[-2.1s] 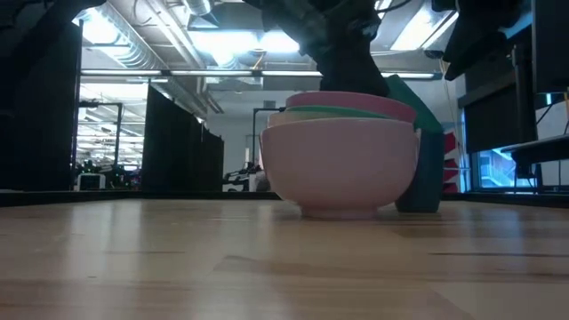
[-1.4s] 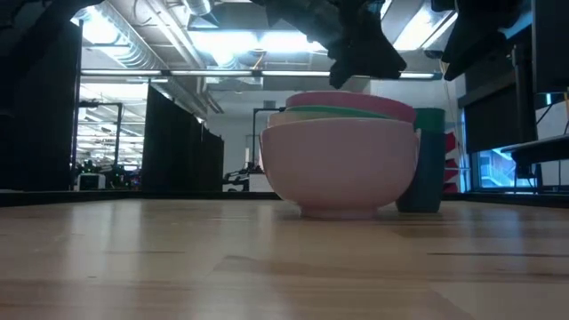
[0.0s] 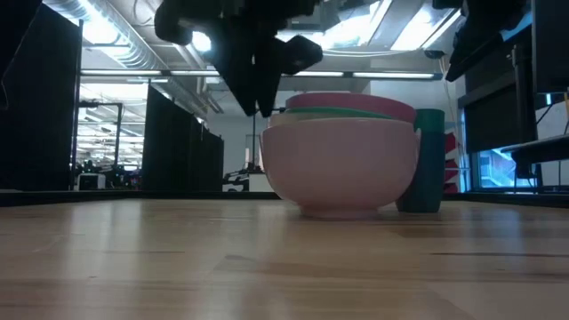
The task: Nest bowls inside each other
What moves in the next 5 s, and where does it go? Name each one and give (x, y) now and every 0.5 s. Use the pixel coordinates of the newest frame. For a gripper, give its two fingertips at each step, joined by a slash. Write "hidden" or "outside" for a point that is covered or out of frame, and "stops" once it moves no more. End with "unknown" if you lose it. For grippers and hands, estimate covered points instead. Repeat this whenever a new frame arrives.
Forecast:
light pink bowl: (340, 166) (341, 166) (343, 167) (317, 169) (294, 171) (280, 172) (276, 172) stops
cream bowl: (338, 156) (340, 156) (345, 157) (318, 162) (294, 165) (280, 165) (276, 162) (276, 158) stops
green bowl: (341, 149) (343, 149) (347, 149) (318, 153) (294, 156) (280, 158) (275, 157) stops
dark pink bowl: (349, 134) (350, 135) (349, 136) (318, 142) (294, 147) (279, 150) (275, 148) (275, 145) stops
robot's left gripper: (268, 115)/(256, 114) (277, 130)/(265, 130) (282, 148)/(274, 148) (274, 150)/(273, 150) (273, 153)/(273, 153) (273, 153)/(273, 153) (275, 150)/(274, 148) (290, 118)/(290, 115) (306, 52)/(305, 47) outside outside
robot's right gripper: (456, 57)/(452, 73) (458, 56)/(453, 73) (458, 57)/(453, 73) (457, 57)/(453, 73) (458, 57)/(453, 73) (458, 57)/(452, 73) (458, 57)/(452, 73) (457, 57)/(452, 73) (421, 6)/(412, 32) outside outside

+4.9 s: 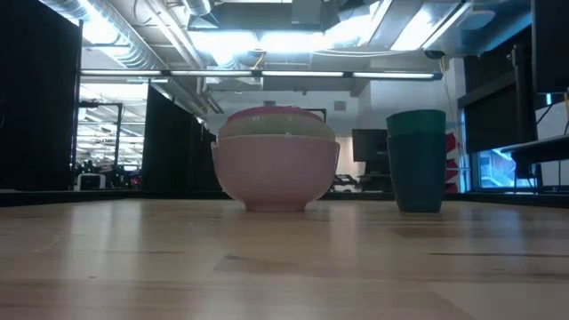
robot's left gripper: outside outside (173, 12)/(173, 12) (173, 8)/(173, 8) (174, 7)/(174, 7) (175, 5)/(175, 5) (177, 7)/(177, 7) (177, 26)/(177, 26) (154, 21)/(154, 21) (132, 25)/(132, 25) (133, 65)/(133, 65)
robot's right gripper: outside outside outside outside (434, 27)/(434, 27) (454, 49)/(454, 49) (456, 66)/(456, 66) stops

